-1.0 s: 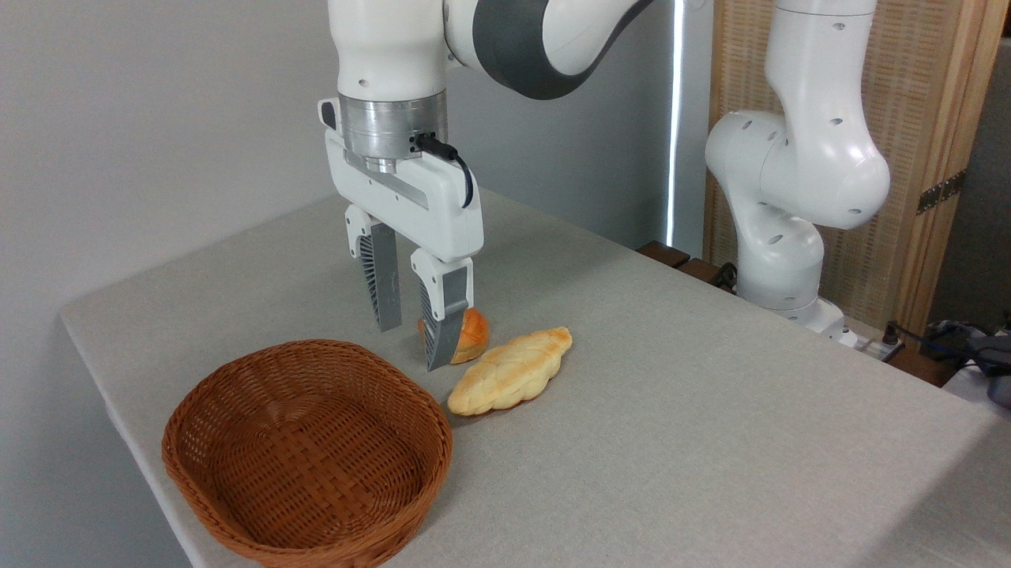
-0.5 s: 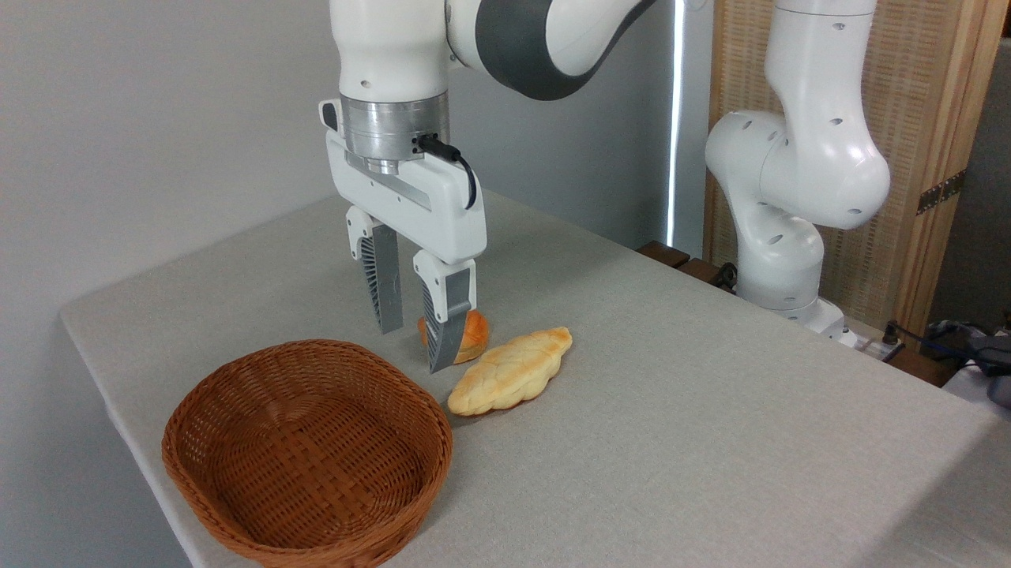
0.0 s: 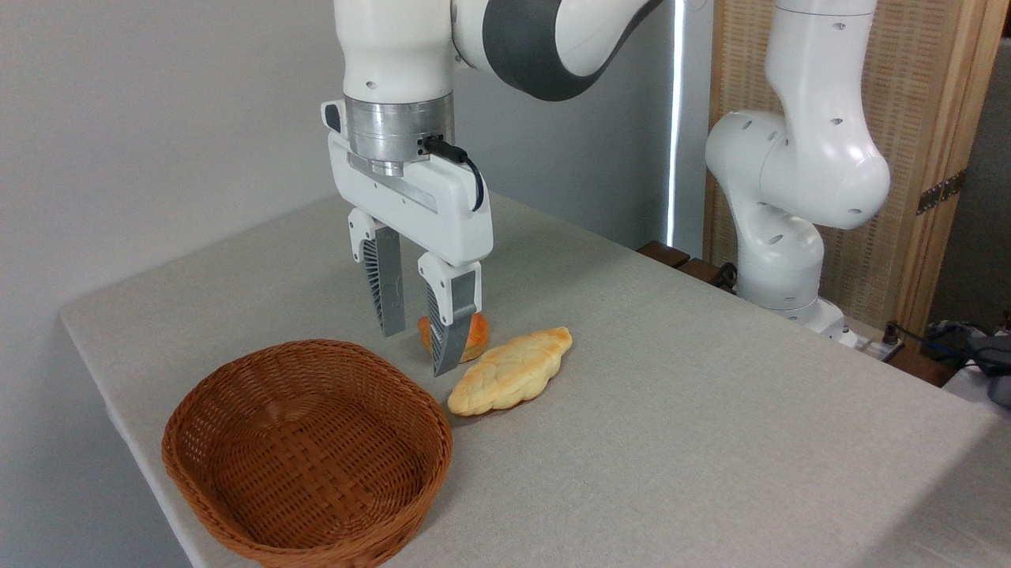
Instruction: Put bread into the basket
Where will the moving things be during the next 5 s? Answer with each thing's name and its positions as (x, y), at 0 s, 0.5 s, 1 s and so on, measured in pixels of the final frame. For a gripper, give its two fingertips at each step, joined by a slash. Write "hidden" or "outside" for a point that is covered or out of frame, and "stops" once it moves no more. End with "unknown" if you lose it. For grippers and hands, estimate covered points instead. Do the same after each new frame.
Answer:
round orange bread bun: (453, 333) (453, 333) (453, 333) (453, 333) (453, 333) (455, 333) (454, 333) (433, 327) (409, 319) (382, 326) (353, 386)
robot gripper: (393, 334)/(444, 374) (393, 334)/(444, 374) (415, 327)/(464, 364) (431, 304)/(452, 339) (451, 302)/(458, 336) (463, 311)/(464, 346) (464, 315)/(464, 348) (443, 310)/(447, 339) (416, 302)/(425, 326) (388, 309)/(402, 329) (358, 365)/(379, 387)

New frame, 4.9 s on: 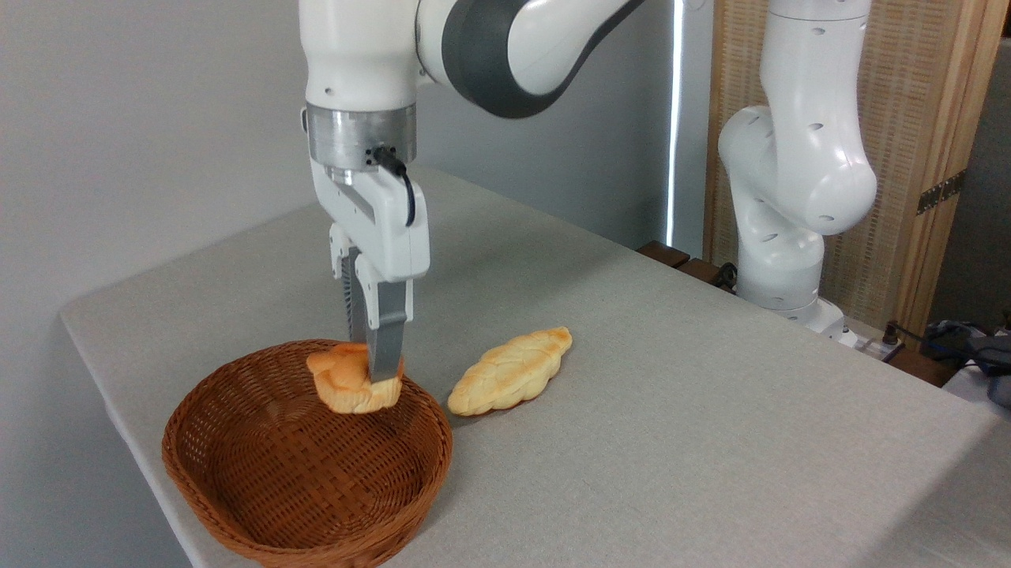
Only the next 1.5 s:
round orange bread bun: (355, 379) (343, 413) (316, 448) (339, 448)
robot gripper: (360, 358)/(382, 380) (348, 391)/(368, 417) (346, 387)/(376, 432) (345, 381)/(384, 424)

